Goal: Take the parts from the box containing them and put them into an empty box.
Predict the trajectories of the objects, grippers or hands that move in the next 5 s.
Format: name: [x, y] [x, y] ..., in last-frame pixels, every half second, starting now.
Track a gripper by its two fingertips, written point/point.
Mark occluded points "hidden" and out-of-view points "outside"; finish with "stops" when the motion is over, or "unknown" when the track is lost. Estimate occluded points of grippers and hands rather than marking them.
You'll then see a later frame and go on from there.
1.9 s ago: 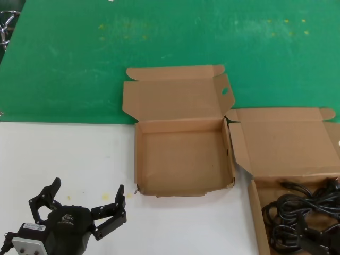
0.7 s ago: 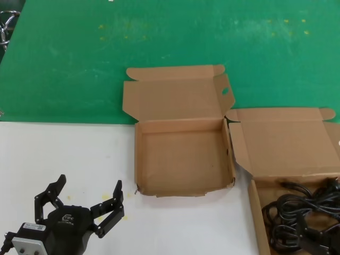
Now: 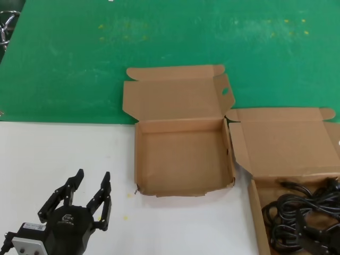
coiled black power cord: [311, 205] [311, 205] [311, 205] [311, 205] [311, 205] [311, 205] [311, 205] [311, 205] [311, 205] [310, 201] [308, 185]
left gripper: [81, 169]/[108, 172] [91, 170]/[98, 171] stops
right gripper: [295, 212]/[339, 189] [292, 218]/[339, 181] [292, 217]/[339, 180] [295, 224]/[326, 172] [308, 222]/[324, 164] [312, 226]/[314, 167] [313, 226]/[308, 170] [313, 222]/[306, 174] [309, 215]/[304, 186] [305, 206]/[304, 194] [303, 188]/[302, 179]

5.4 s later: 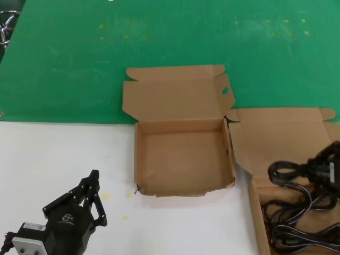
coiled black power cord: [306, 172] [272, 132] [233, 122] [214, 126] [200, 131] [187, 137] stops
right gripper: [301, 174]/[300, 166] [265, 134]/[265, 127] [223, 124]/[224, 117] [208, 128]/[209, 118] [199, 133]/[200, 120] [190, 139]/[191, 122] [200, 141]/[199, 102] [218, 111]/[244, 64] [240, 95]/[291, 53] [260, 107]/[322, 78] [261, 112]/[324, 84]

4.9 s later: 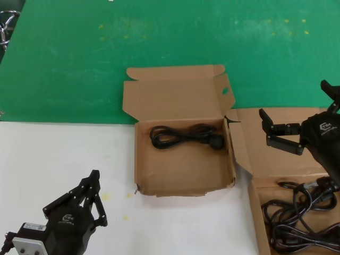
left gripper: [94, 171]/[98, 171] [82, 171]/[106, 173] [69, 173]/[113, 177] [56, 178]/[115, 184] [50, 181]/[114, 187] [47, 182]/[112, 188] stops
right gripper: [261, 110]/[323, 81] [264, 119]/[326, 94] [268, 133]/[330, 111] [276, 153]/[336, 135] [283, 174]/[339, 160] [292, 195]/[339, 182] [297, 207]/[339, 195] [298, 210]/[339, 198] stops

